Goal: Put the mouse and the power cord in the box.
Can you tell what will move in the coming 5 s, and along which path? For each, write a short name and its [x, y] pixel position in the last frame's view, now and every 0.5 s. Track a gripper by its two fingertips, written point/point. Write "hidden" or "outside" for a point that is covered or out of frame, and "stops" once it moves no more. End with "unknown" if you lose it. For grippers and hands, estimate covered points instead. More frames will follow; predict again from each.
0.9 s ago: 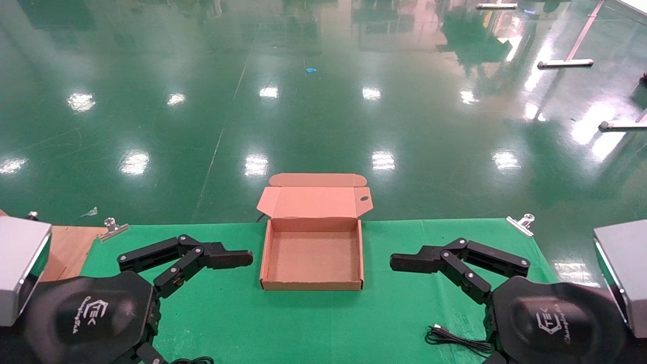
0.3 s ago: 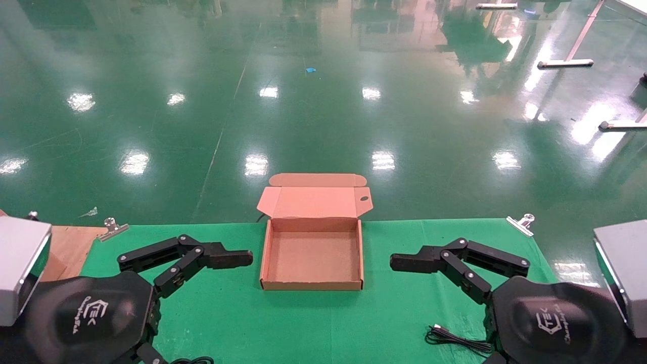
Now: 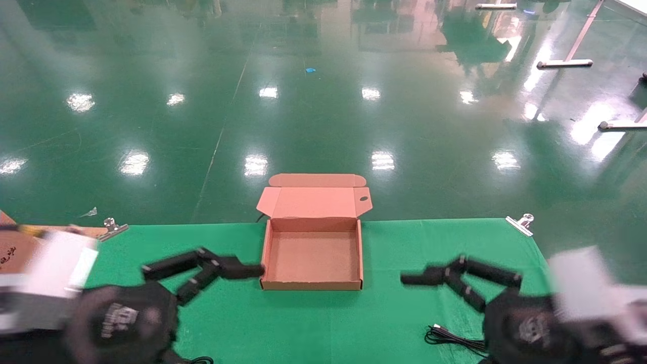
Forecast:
black bundled power cord: [188, 362] [188, 362] [188, 362] [188, 362] [188, 362] [188, 362] [187, 360] [182, 347] [209, 274] [264, 212] [288, 220]
black wired mouse: [501, 346] [501, 346] [501, 346] [501, 346] [501, 346] [501, 346] [501, 346] [502, 334] [445, 266] [386, 218] [371, 218]
robot's left gripper: [262, 360]/[262, 282] outside/[242, 321] outside/[193, 337] outside/[176, 342] outside/[177, 343] outside/[179, 348] outside/[176, 356] [177, 360]/[180, 349] [211, 274]/[213, 265] [271, 213]/[274, 204] [284, 219]/[288, 211]
robot's right gripper: outside/[414, 323] outside/[476, 347] outside/[477, 333] outside/[458, 329] outside/[460, 329] outside/[462, 332] [472, 363]/[464, 342] [466, 342]/[464, 336] [434, 256]/[433, 253] [384, 198]/[383, 194] [372, 201]/[371, 198]

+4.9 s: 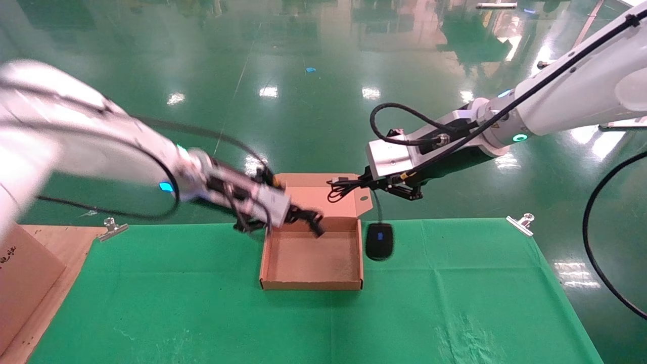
black bundled power cord: [283, 217] [305, 229] [315, 237] [320, 244] [322, 251] [325, 257] stops
black wired mouse: [372, 216] [366, 226] [372, 236] [358, 231] [339, 224] [322, 221] [330, 233] [335, 248] [337, 255] stops
robot's left gripper: [282, 216]/[285, 208] [301, 231]/[303, 224] [314, 243]/[316, 235] [313, 236]/[317, 221] [277, 219]/[277, 190] [245, 218]/[243, 182] [243, 217]/[241, 180] [256, 222]/[250, 183] [276, 230]/[263, 188] [280, 243]/[265, 194] [267, 286]/[256, 221]
robot's right gripper: [372, 199]/[371, 196] [374, 211]/[373, 208] [379, 225]/[378, 221] [369, 219]/[368, 215] [343, 209]/[342, 206] [325, 215]/[325, 212] [328, 229]/[327, 224] [323, 246]/[322, 232] [318, 275]/[323, 241] [330, 293]/[342, 244] [366, 329]/[374, 260]

